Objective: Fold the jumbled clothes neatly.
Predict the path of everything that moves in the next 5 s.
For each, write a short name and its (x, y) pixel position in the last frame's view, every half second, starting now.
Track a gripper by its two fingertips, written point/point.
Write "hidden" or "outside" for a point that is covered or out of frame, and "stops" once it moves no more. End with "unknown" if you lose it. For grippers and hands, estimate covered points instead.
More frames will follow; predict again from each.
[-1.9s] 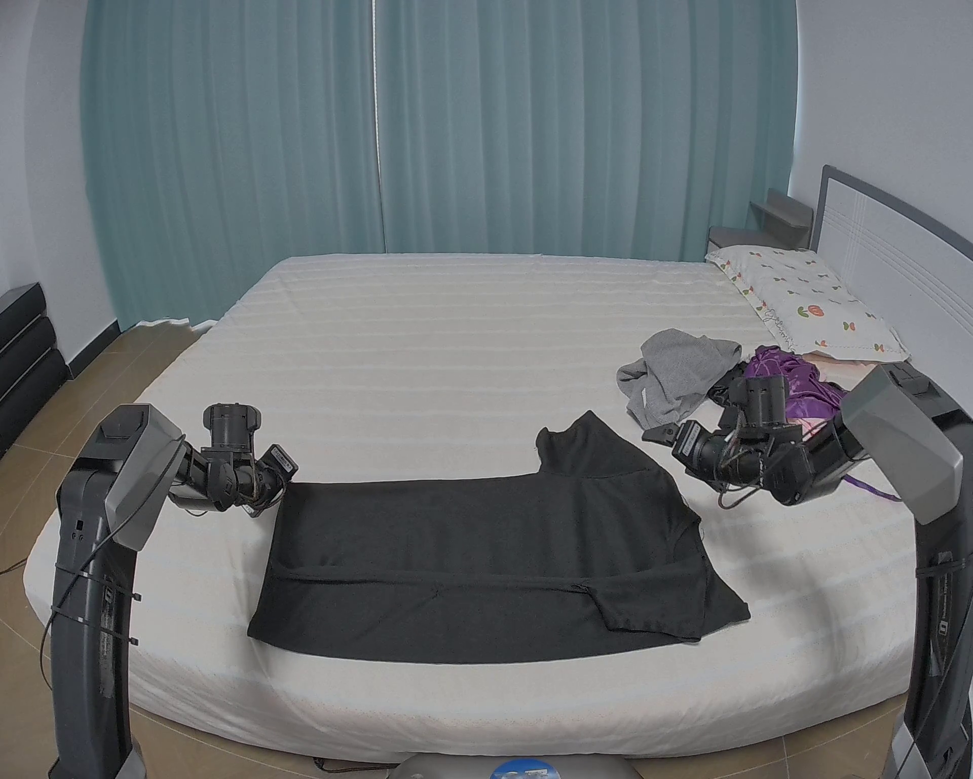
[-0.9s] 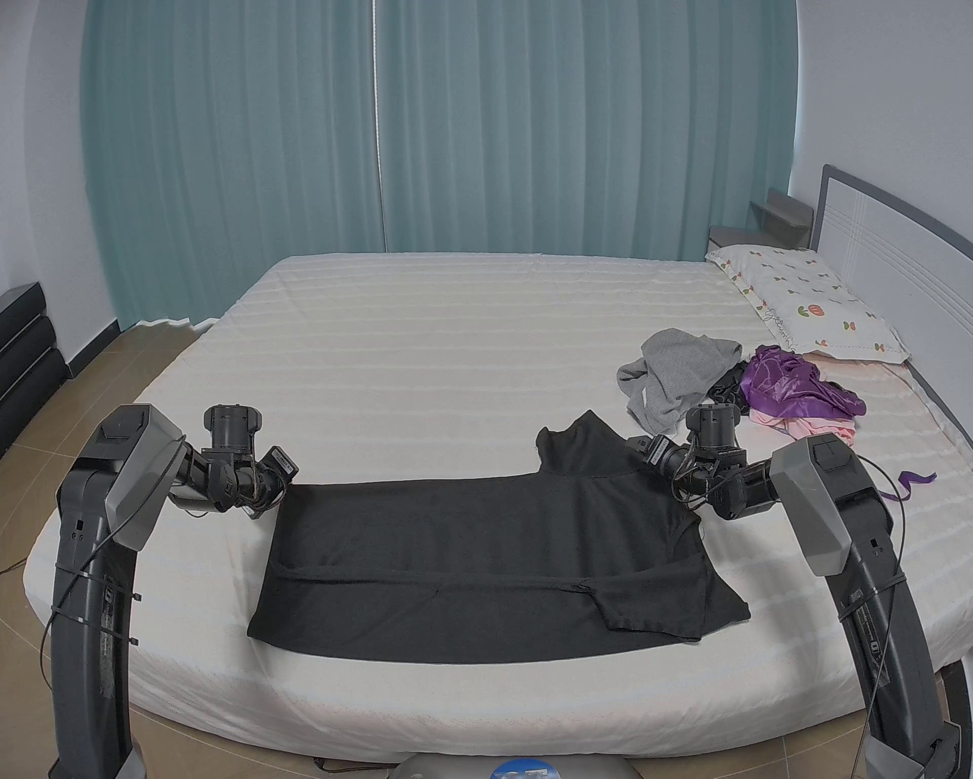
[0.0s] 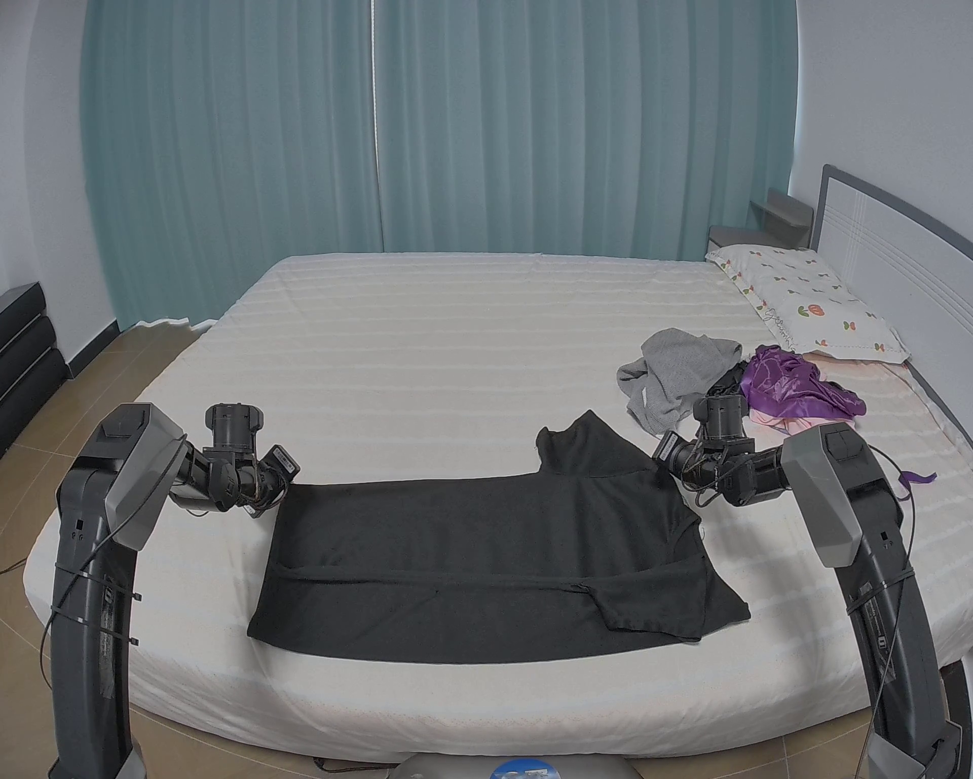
black T-shirt: (502, 555) (502, 555) (502, 555) (502, 554) (501, 554) (499, 554) (499, 563) (501, 575) (502, 585) stops
robot's left gripper: (288, 483)/(290, 480) (288, 483)/(290, 480) (287, 483)/(289, 480) (284, 478)/(286, 476) (280, 472)/(282, 469) (273, 459)/(276, 456) (268, 481)/(271, 478) (258, 498)/(261, 496) (256, 535)/(259, 532) (243, 568)/(277, 544) (242, 542)/(289, 506)
robot's right gripper: (659, 458)/(662, 459) (632, 443)/(672, 472) (656, 461)/(658, 463) (664, 448)/(666, 449) (677, 445)/(679, 447) (690, 436)/(692, 438) (695, 462)/(697, 464) (704, 486)/(706, 488) (712, 520)/(714, 521) (696, 537)/(716, 549) (685, 508)/(723, 539)

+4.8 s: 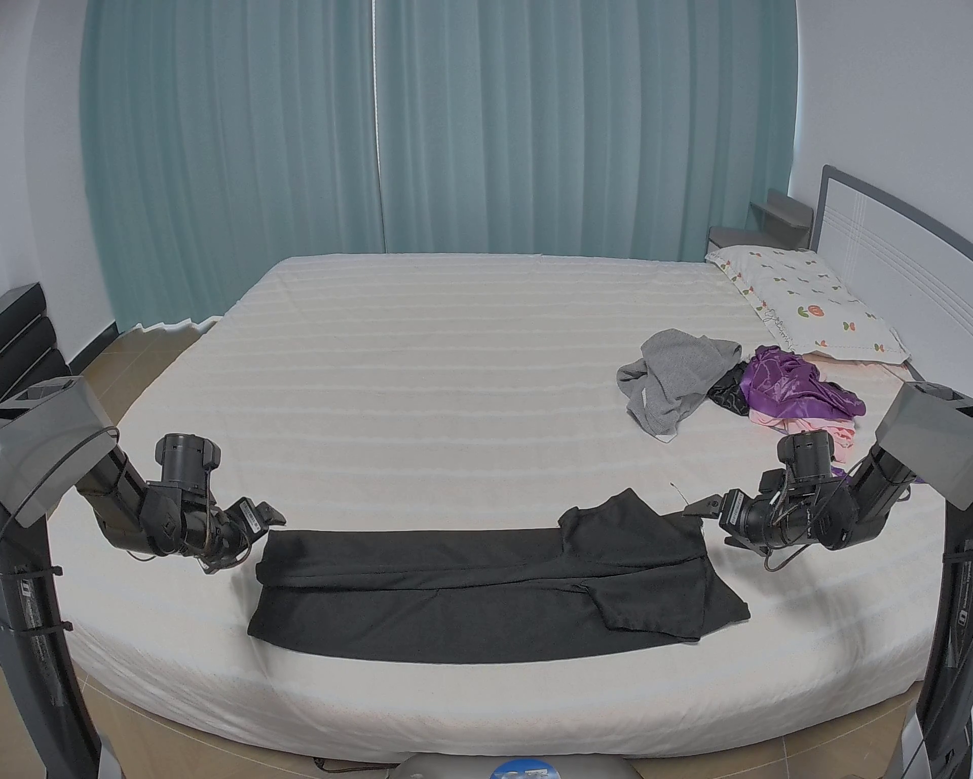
black T-shirt: (503, 587) (503, 587) (503, 587) (503, 587) (503, 587) (503, 587) (502, 581) (501, 570) (499, 560) stops
robot's left gripper: (235, 558)/(282, 523) (260, 538)/(308, 506) (278, 523)/(281, 521) (273, 522)/(275, 520) (262, 530)/(287, 503) (236, 565)/(277, 519) (238, 605)/(280, 559) (252, 599)/(299, 558) (270, 596)/(289, 581) (273, 590)/(277, 587) (273, 590)/(276, 587)
robot's right gripper: (687, 513)/(727, 541) (685, 510)/(722, 544) (682, 517)/(702, 535) (696, 526)/(698, 528) (687, 509)/(719, 538) (699, 513)/(738, 550) (710, 539)/(741, 579) (702, 565)/(734, 604) (693, 575)/(731, 611) (680, 563)/(721, 598) (697, 572)/(699, 574)

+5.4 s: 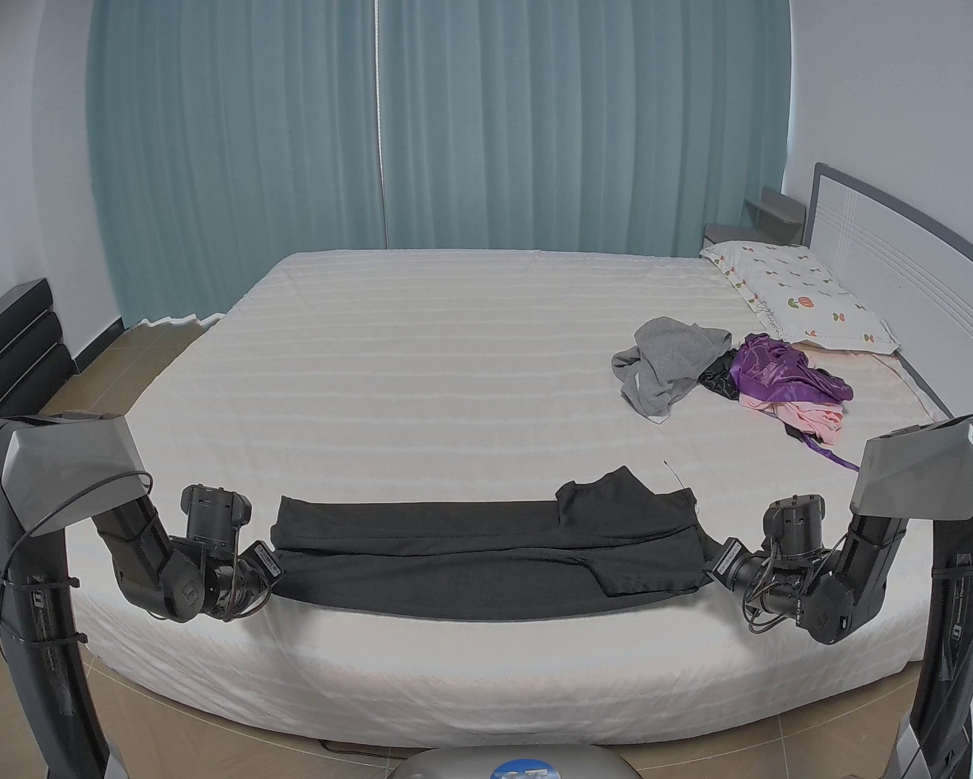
black T-shirt: (499, 554) (500, 561) (502, 583) stops
robot's left gripper: (263, 581)/(267, 579) (254, 593)/(258, 591) (254, 614)/(258, 612) (233, 629)/(281, 598) (220, 566)/(266, 525) (254, 570)/(301, 533) (270, 564)/(287, 549) (272, 544)/(275, 541) (275, 536)/(278, 533) (275, 537)/(278, 535) (275, 511)/(278, 509)
robot's right gripper: (708, 568)/(710, 570) (715, 584)/(717, 586) (718, 617)/(721, 619) (697, 599)/(743, 626) (715, 539)/(752, 580) (707, 547)/(743, 589) (703, 552)/(740, 593) (687, 543)/(727, 584) (671, 534)/(715, 573) (689, 555)/(692, 558) (692, 525)/(695, 527)

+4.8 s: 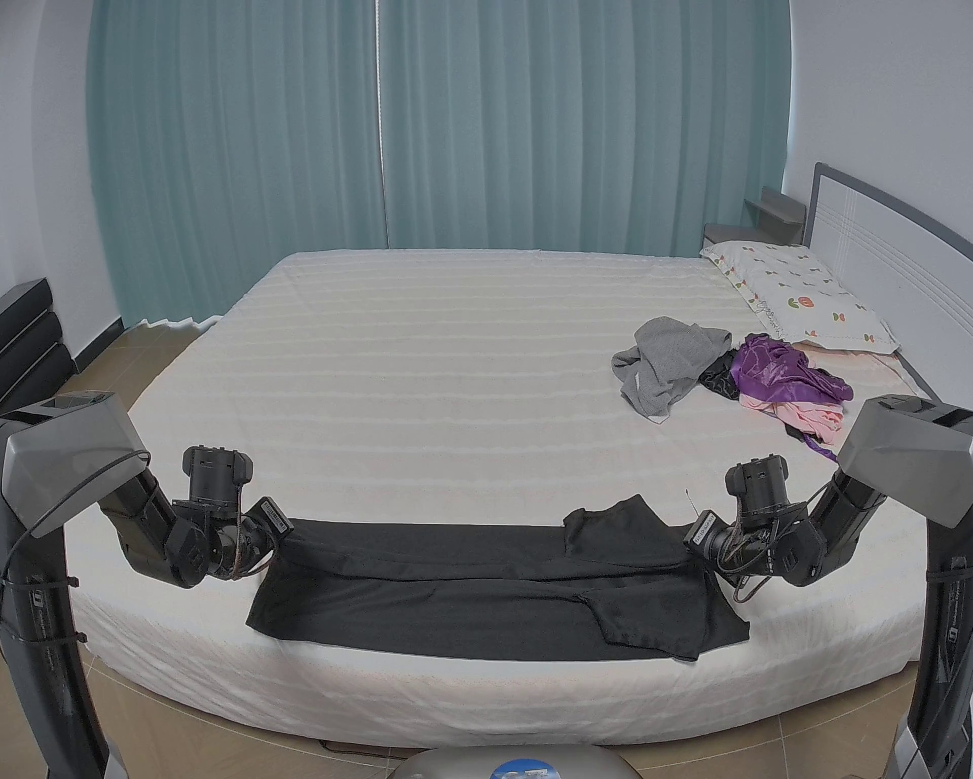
robot's left gripper: (275, 536)/(278, 534) (268, 461)/(270, 458) (268, 502)/(270, 499) (265, 553)/(268, 551) (243, 570)/(290, 536) (254, 524)/(298, 486) (265, 533)/(308, 498) (280, 527)/(297, 514) (279, 519)/(281, 517) (273, 517)/(275, 515) (255, 537)/(295, 498)
robot's right gripper: (692, 549)/(695, 551) (696, 466)/(699, 469) (700, 509)/(703, 512) (699, 556)/(702, 559) (685, 521)/(726, 560) (703, 498)/(737, 541) (697, 513)/(730, 557) stops

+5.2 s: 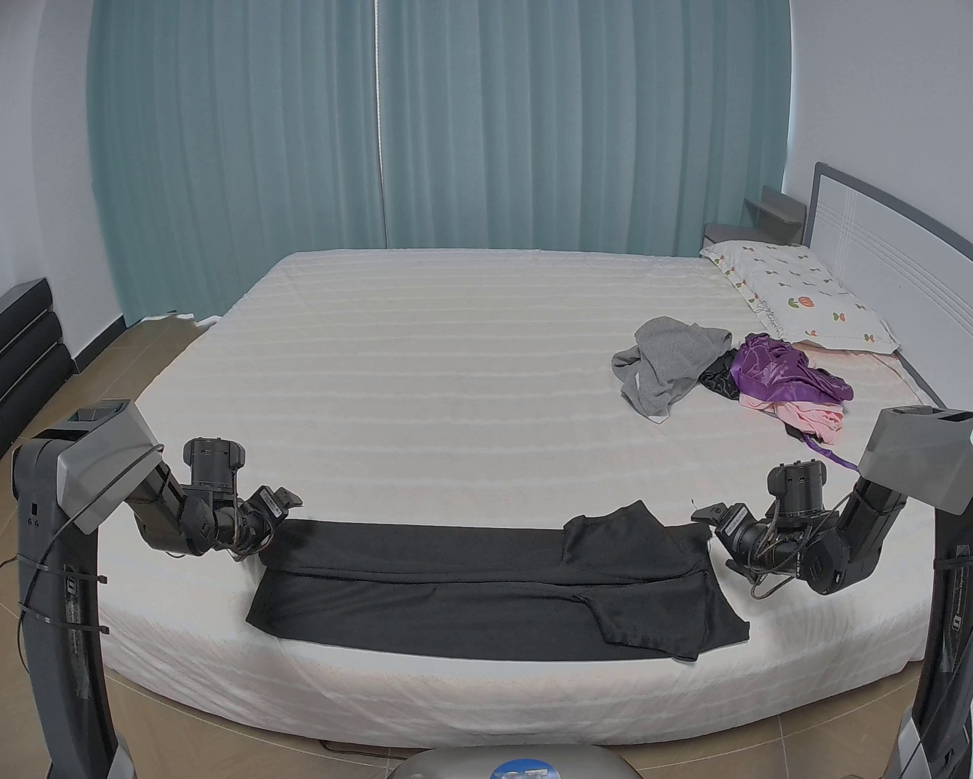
black T-shirt: (502, 587) (502, 587) (502, 587) (502, 587) (501, 584) (499, 570) (490, 564) (484, 565) (482, 567) (474, 569) (459, 571)
robot's left gripper: (260, 543)/(299, 504) (265, 557)/(312, 534) (266, 569)/(315, 553) (287, 565)/(292, 563) (288, 557)/(292, 556) (291, 549)/(295, 547) (293, 536)/(297, 534) (285, 530)/(289, 527) (296, 529)/(300, 527) (304, 524)/(308, 522) (316, 526)/(321, 523)

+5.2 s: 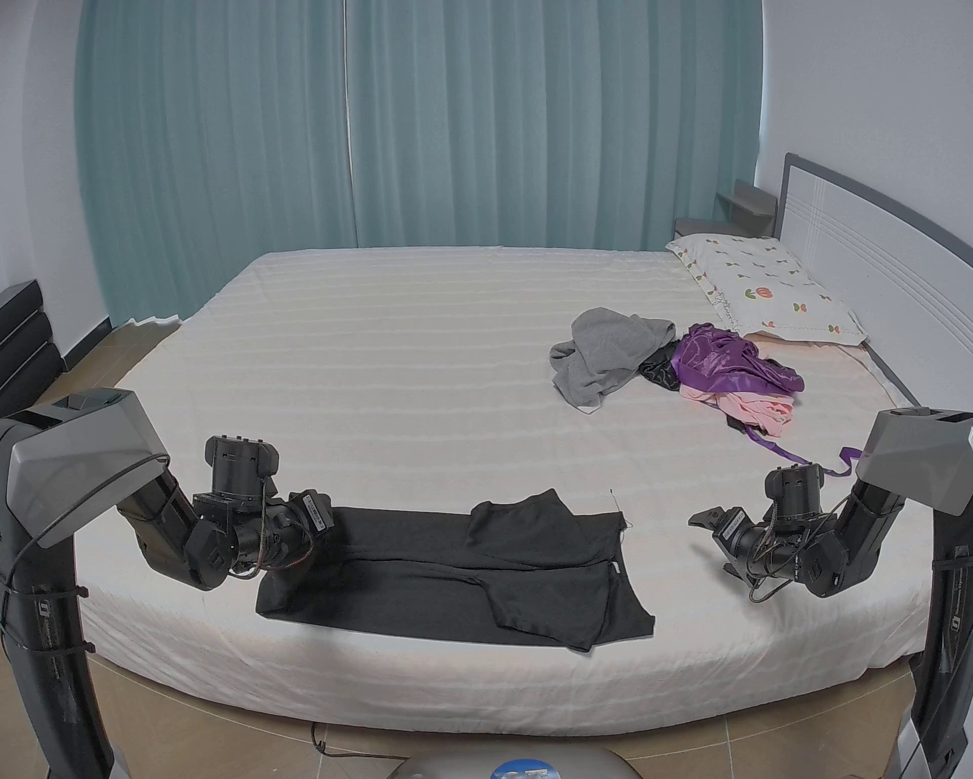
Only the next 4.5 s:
black T-shirt: (453, 572) (413, 575) (375, 577) (360, 582) (367, 585) (384, 584) (402, 582) (440, 582) (509, 582) (543, 586)
robot's left gripper: (322, 523)/(327, 520) (350, 523)/(355, 520) (386, 523)/(391, 521) (409, 531)/(413, 529) (395, 557)/(452, 524) (337, 538)/(381, 490) (294, 542)/(331, 490) (288, 555)/(322, 503) stops
robot's right gripper: (694, 522)/(727, 566) (693, 524)/(726, 567) (692, 524)/(726, 567) (692, 524)/(726, 568) (692, 524)/(726, 568) (684, 527)/(719, 570) (667, 531)/(705, 573) (647, 534)/(689, 574) (608, 554)/(663, 581) (602, 569)/(665, 589)

